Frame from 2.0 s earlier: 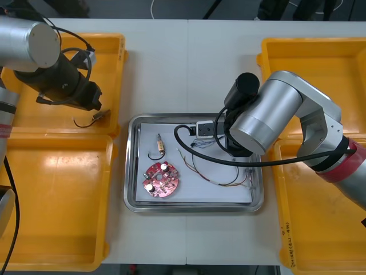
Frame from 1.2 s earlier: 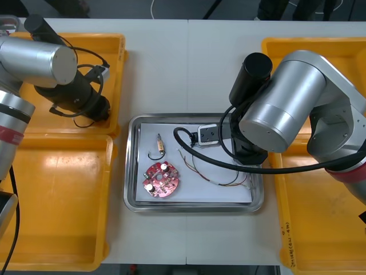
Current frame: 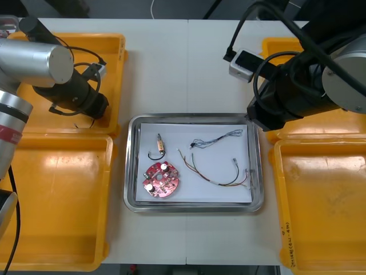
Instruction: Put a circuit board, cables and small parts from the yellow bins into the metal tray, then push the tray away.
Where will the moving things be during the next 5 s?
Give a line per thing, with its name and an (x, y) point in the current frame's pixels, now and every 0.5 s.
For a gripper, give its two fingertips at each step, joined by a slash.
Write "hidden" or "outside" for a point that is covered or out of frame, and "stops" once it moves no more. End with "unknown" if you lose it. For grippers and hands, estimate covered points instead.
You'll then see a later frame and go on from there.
small brass part with black wire: (94, 118) (94, 110) (94, 103) (100, 99) (131, 112) (156, 125) (165, 137) (168, 141) (170, 143) (169, 144) (173, 146)
robot's left gripper: (102, 115)/(97, 113) (92, 103)/(88, 102) (88, 94)/(83, 93) (114, 91)/(109, 90) (146, 107)/(141, 105) (166, 118)/(161, 117) (174, 131)/(169, 130) (178, 137)/(173, 135) (178, 136)/(173, 135) (176, 139)/(172, 138) (182, 140)/(165, 136)
robot's right gripper: (249, 116)/(261, 98) (278, 109)/(294, 95) (324, 118)/(343, 110) (353, 143)/outside (362, 159)/outside (353, 165)/outside (352, 166)/outside (356, 163)/outside (365, 161)/outside outside outside

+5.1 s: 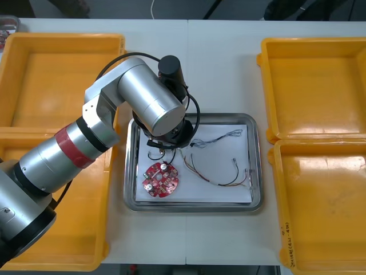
robot's left gripper: (182, 140)/(165, 136) (177, 131)/(159, 126) (150, 111)/(130, 109) (107, 103)/(87, 104) (58, 110)/(37, 113) (34, 125)/(13, 126) (25, 137)/(4, 139) stops
robot's right gripper: outside outside outside outside outside outside (334, 165)/(354, 161) (281, 168)/(296, 155) (245, 181)/(254, 161) (216, 192)/(219, 171) (203, 204)/(203, 182)

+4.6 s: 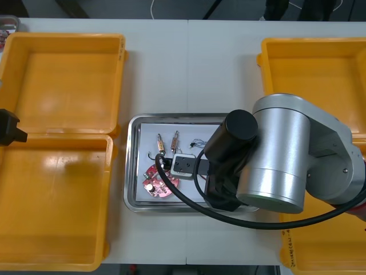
small brass part with black wire: (173, 146) (173, 146) (173, 146) (173, 146) (173, 146) (173, 146) (173, 146) (173, 146) (175, 143) (176, 137) (176, 131)
metal tray: (193, 163) (193, 163) (193, 163) (193, 163) (193, 163) (193, 163) (193, 163) (193, 163) (194, 159) (194, 153) (194, 146)
round red circuit board: (161, 179) (161, 179) (161, 179) (161, 179) (161, 179) (161, 179) (161, 179) (161, 179) (162, 176) (162, 170) (162, 162)
small brass part with black wire: (159, 148) (159, 148) (159, 148) (159, 148) (159, 148) (159, 148) (159, 148) (159, 148) (161, 145) (161, 139) (161, 132)
blue and white cable bundle: (216, 139) (216, 139) (216, 139) (216, 139) (216, 139) (216, 139) (216, 139) (216, 139) (217, 136) (218, 131) (217, 124)
multicoloured wire harness: (214, 172) (214, 172) (214, 172) (214, 172) (214, 172) (214, 172) (214, 172) (214, 172) (215, 170) (215, 164) (215, 156)
robot's right gripper: (213, 193)/(216, 172) (203, 207)/(202, 185) (198, 214)/(198, 193) (196, 217)/(196, 197) (192, 220)/(192, 199) (192, 219)/(193, 199) (191, 218)/(191, 198) (191, 217)/(191, 198) (192, 207)/(192, 201) (195, 201)/(195, 195) (192, 191)/(192, 186)

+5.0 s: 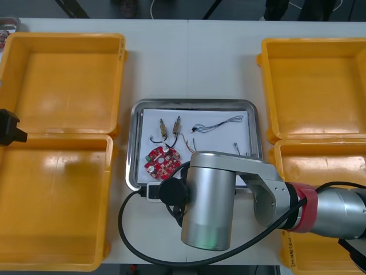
small brass part with black wire: (176, 131) (174, 120) (175, 107) (178, 96) (179, 87) (179, 78) (180, 69) (181, 60) (177, 55) (173, 52) (173, 49)
metal tray: (194, 146) (195, 132) (196, 118) (200, 106) (201, 98) (199, 90) (198, 82) (197, 74) (192, 67) (190, 63) (191, 59)
round red circuit board: (162, 162) (163, 150) (164, 137) (167, 124) (168, 114) (167, 105) (168, 96) (167, 87) (164, 80) (162, 78) (163, 75)
small brass part with black wire: (161, 132) (161, 121) (162, 109) (165, 97) (167, 88) (166, 79) (168, 69) (168, 60) (164, 54) (161, 53) (161, 50)
blue and white cable bundle: (217, 124) (216, 112) (215, 99) (217, 89) (218, 81) (218, 73) (219, 65) (219, 58) (214, 53) (210, 47) (210, 44)
multicoloured wire harness: (215, 156) (215, 143) (215, 129) (217, 117) (218, 108) (217, 100) (217, 91) (216, 84) (212, 77) (209, 72) (209, 69)
robot's right gripper: (192, 191)/(192, 186) (195, 178)/(195, 173) (194, 161)/(194, 156) (200, 145)/(200, 140) (200, 136)/(199, 132) (197, 125)/(197, 121) (197, 114)/(197, 110) (195, 106)/(195, 102) (189, 100)/(189, 96) (189, 96)/(189, 92) (189, 91)/(189, 88)

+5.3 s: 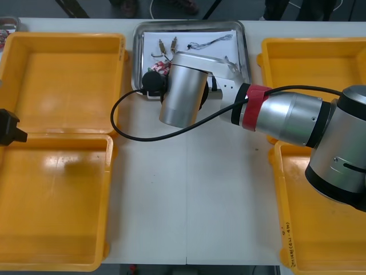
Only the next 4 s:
robot's right gripper: (190, 97)/(190, 79) (188, 97)/(190, 78) (206, 99)/(212, 79) (236, 95)/(248, 76) (288, 96)/(307, 87) (346, 120)/outside (364, 147)/outside outside outside

